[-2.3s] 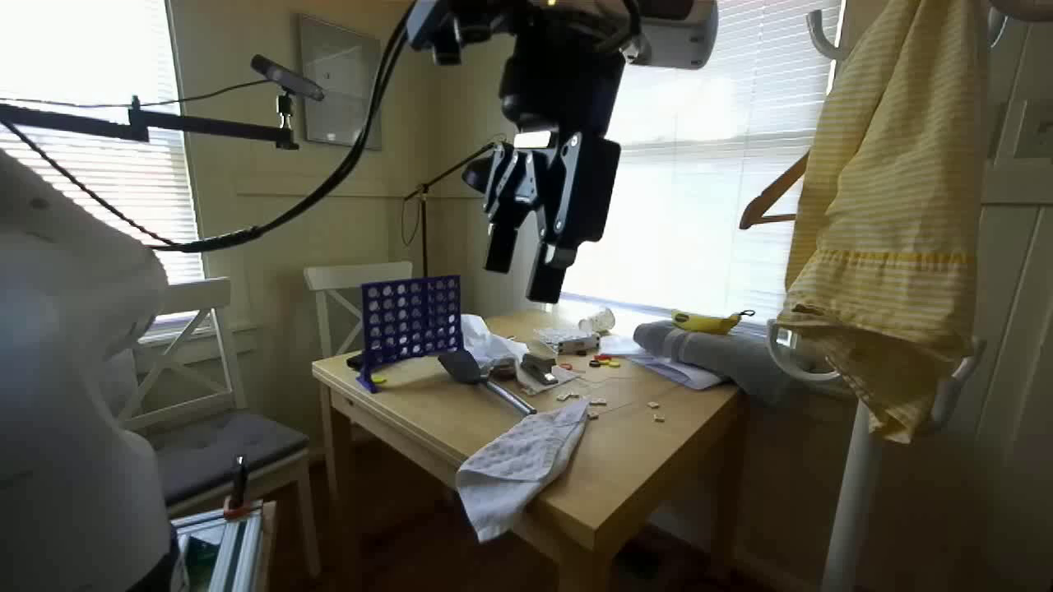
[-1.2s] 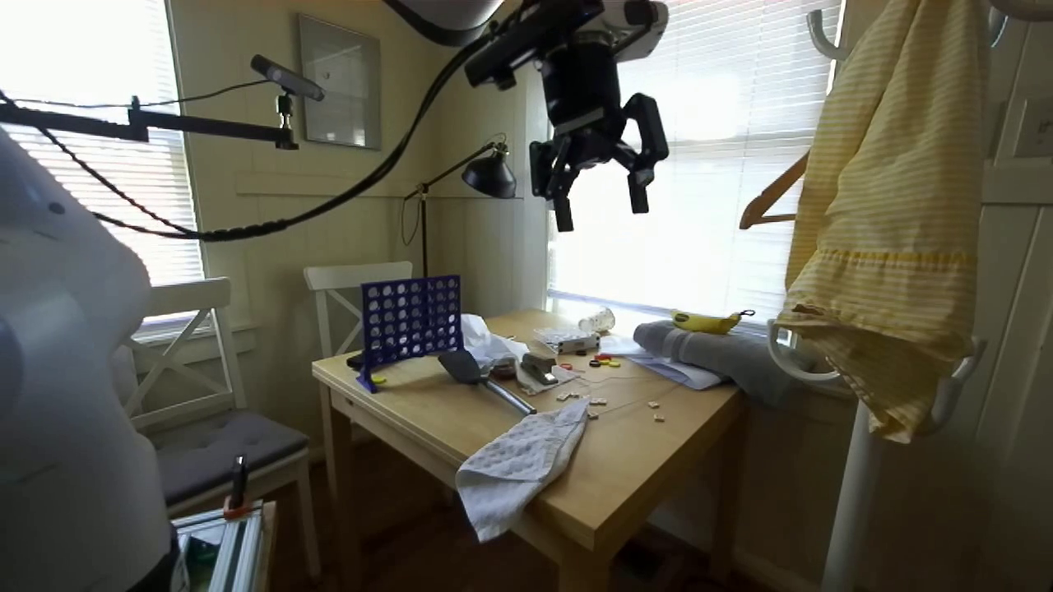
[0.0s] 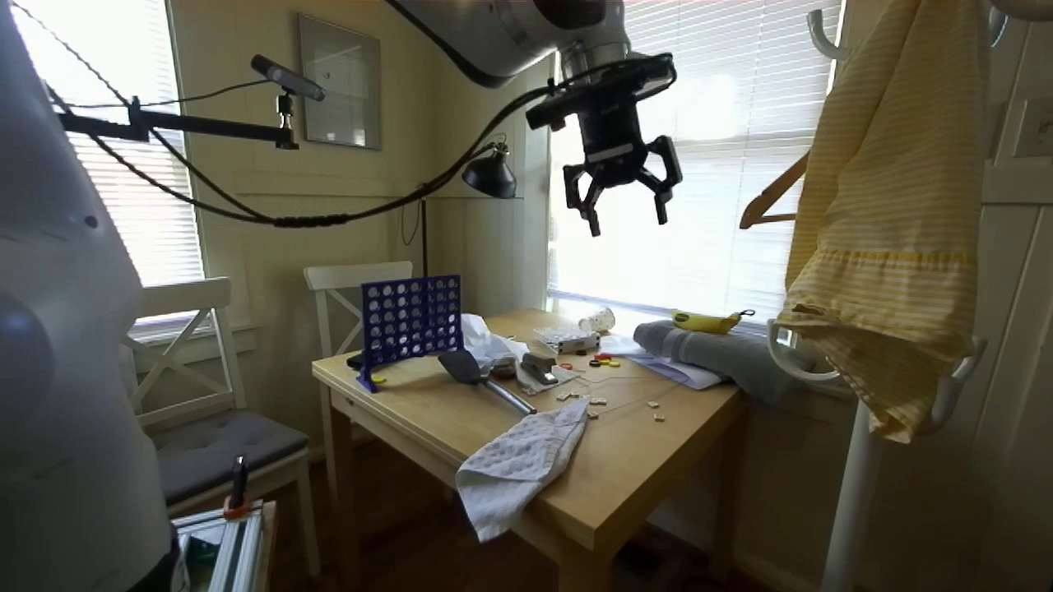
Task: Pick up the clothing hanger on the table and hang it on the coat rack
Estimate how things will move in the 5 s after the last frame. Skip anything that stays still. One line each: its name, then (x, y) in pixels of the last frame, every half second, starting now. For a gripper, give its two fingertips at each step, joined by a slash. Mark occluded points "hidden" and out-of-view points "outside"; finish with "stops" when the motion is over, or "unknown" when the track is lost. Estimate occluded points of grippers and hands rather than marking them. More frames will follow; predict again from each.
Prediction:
gripper: (663, 223)/(602, 236) (630, 261)/(578, 264) (622, 259)/(572, 260) (607, 277)/(562, 275) (589, 326)/(550, 319) (569, 357)/(532, 347) (560, 389)/(523, 376) (567, 383)/(532, 370) stops

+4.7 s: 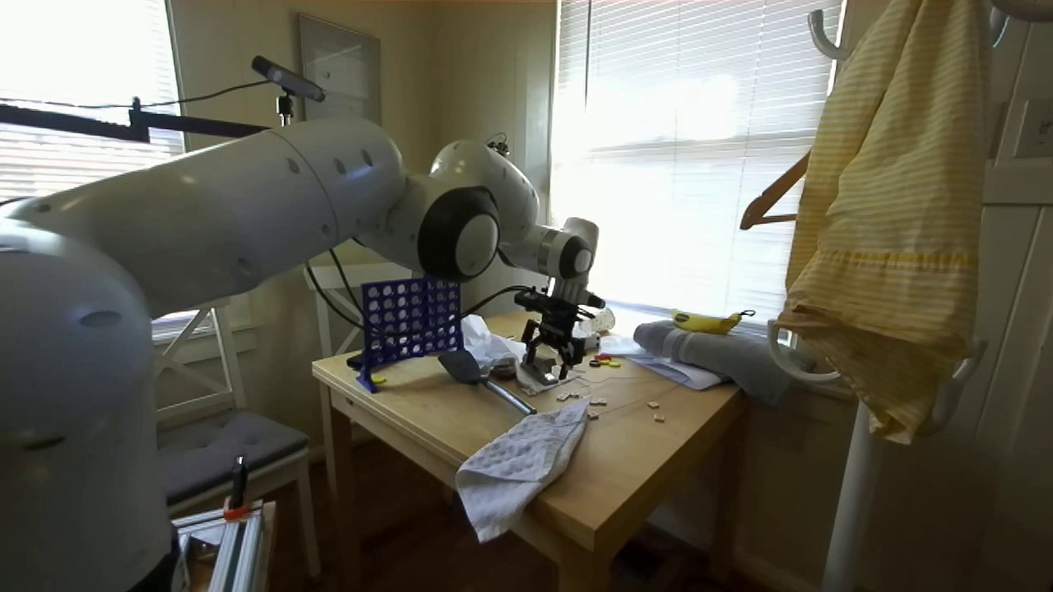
white wire hanger: (602, 380) (602, 380) (602, 380) (604, 379) (606, 378) (613, 370) (635, 335) (617, 314) (641, 299) (674, 282) (703, 256)
gripper: (563, 378)/(533, 365) (577, 383)/(544, 371) (586, 397)/(552, 386) (582, 397)/(565, 392) (575, 395)/(575, 395) (587, 382)/(586, 382) (604, 328)/(603, 327) (575, 301)/(575, 300) (584, 284)/(583, 283) (635, 276)/(634, 276) (665, 252)/(665, 252)

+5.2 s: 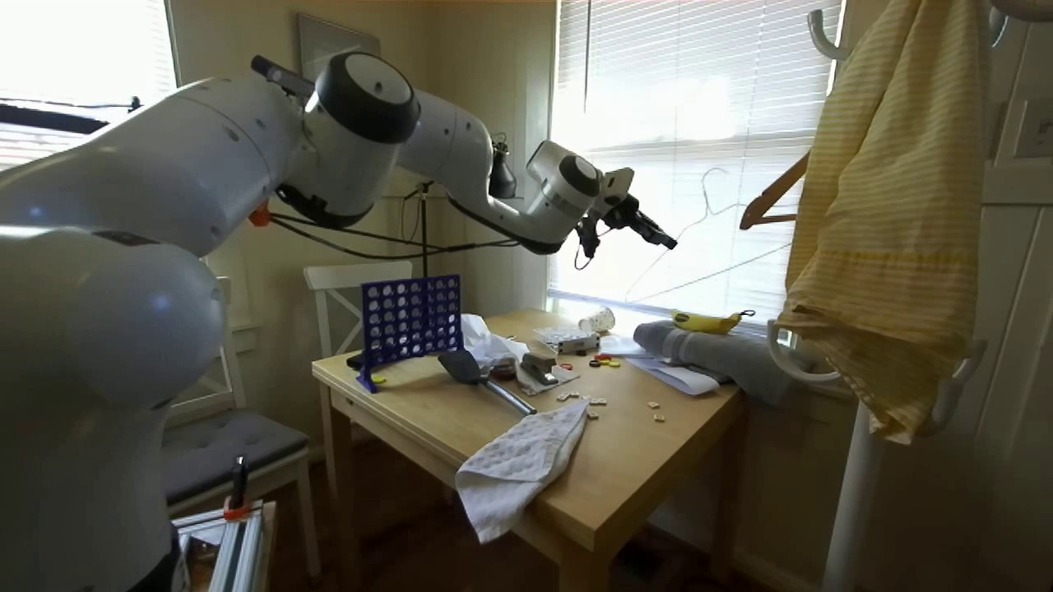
white wire hanger: (712, 243) (703, 242) (695, 207) (674, 148) (658, 109) (658, 106) (674, 143) (669, 157) (685, 163) (718, 126) (752, 89)
gripper: (673, 243)/(672, 243) (659, 248)/(659, 248) (646, 236)/(646, 235) (618, 188)/(617, 188) (621, 148)/(621, 148) (622, 152)/(622, 152) (633, 160)/(633, 160) (616, 180)/(615, 179) (618, 176)/(618, 176) (639, 96)/(639, 96) (670, 102)/(670, 101)

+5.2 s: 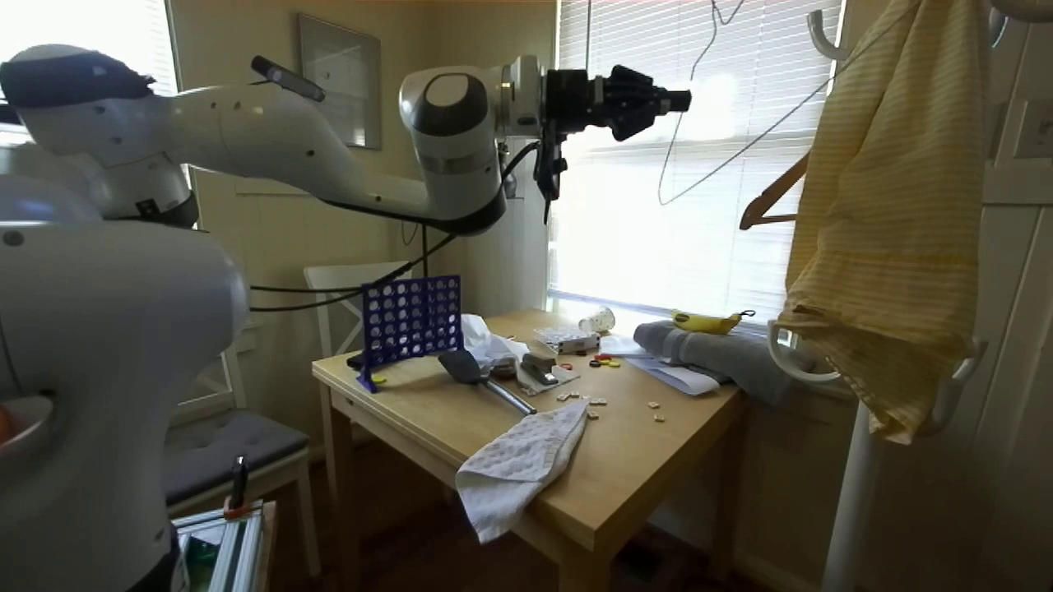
white wire hanger: (765, 74) (799, 94) (834, 114) (845, 120) (842, 117) (839, 108) (831, 90) (834, 94) (836, 93) (839, 124) (835, 139)
gripper: (686, 101)/(686, 100) (688, 94)/(688, 93) (753, 74)/(753, 72) (770, 86)/(770, 84) (747, 113)/(747, 112) (763, 84)/(763, 83) (773, 64)/(773, 63) (792, 66)/(793, 64) (782, 61)/(783, 60) (772, 88)/(772, 82) (783, 91)/(788, 56)

